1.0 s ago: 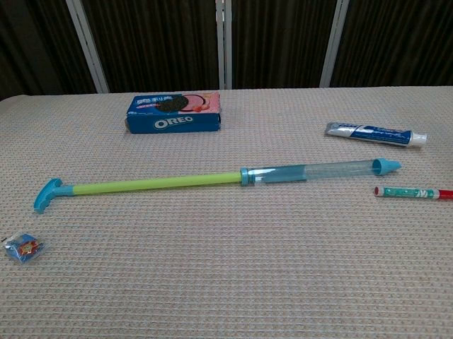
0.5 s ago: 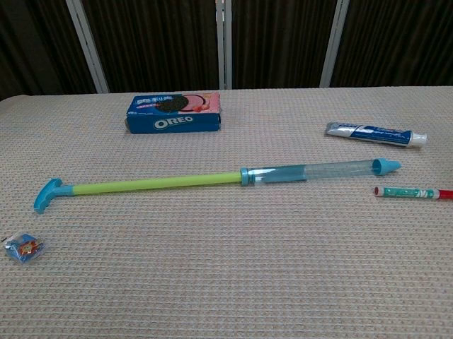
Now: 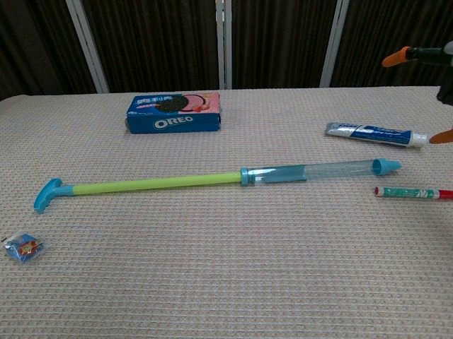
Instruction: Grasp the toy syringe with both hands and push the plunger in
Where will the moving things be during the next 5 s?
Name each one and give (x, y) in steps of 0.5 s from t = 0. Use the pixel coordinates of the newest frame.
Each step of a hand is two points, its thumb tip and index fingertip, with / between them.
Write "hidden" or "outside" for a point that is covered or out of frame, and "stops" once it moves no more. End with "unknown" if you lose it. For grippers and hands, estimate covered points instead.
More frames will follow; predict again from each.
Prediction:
blue and green toy syringe: (218, 179) (218, 179) (218, 179) (218, 179) (220, 179) (226, 182) (225, 184) (222, 184) (223, 184) (225, 184) (225, 171)
left robot hand: outside outside outside outside outside (0, 152)/(16, 119) (50, 186)/(63, 165) (60, 196)/(70, 182) (61, 201)/(69, 189) (62, 201)/(70, 190) (64, 184)/(72, 174)
right robot hand: (431, 141)/(384, 64) (357, 166)/(330, 136) (345, 169)/(328, 156) (348, 174)/(334, 163) (350, 177)/(338, 166) (357, 179)/(346, 167) (357, 180)/(345, 168) (354, 179)/(343, 167) (356, 179)/(345, 167) (358, 178)/(347, 167) (353, 169)/(343, 157)

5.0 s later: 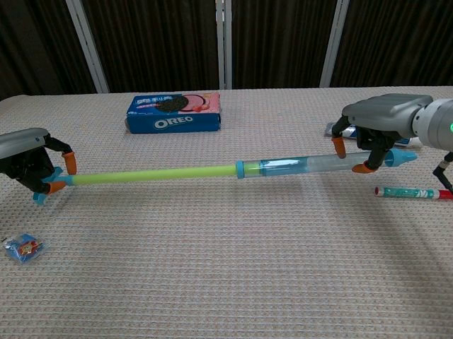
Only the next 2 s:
blue and green toy syringe: (225, 171) (236, 155) (244, 153) (253, 153) (246, 155)
left robot hand: (64, 184)/(72, 174) (94, 166)/(103, 155) (125, 163)/(132, 153) (153, 162)/(160, 152) (163, 168)/(168, 153)
right robot hand: (353, 169)/(343, 157) (341, 157)/(331, 145) (326, 157)/(316, 143) (314, 158)/(304, 145) (309, 157)/(294, 143)

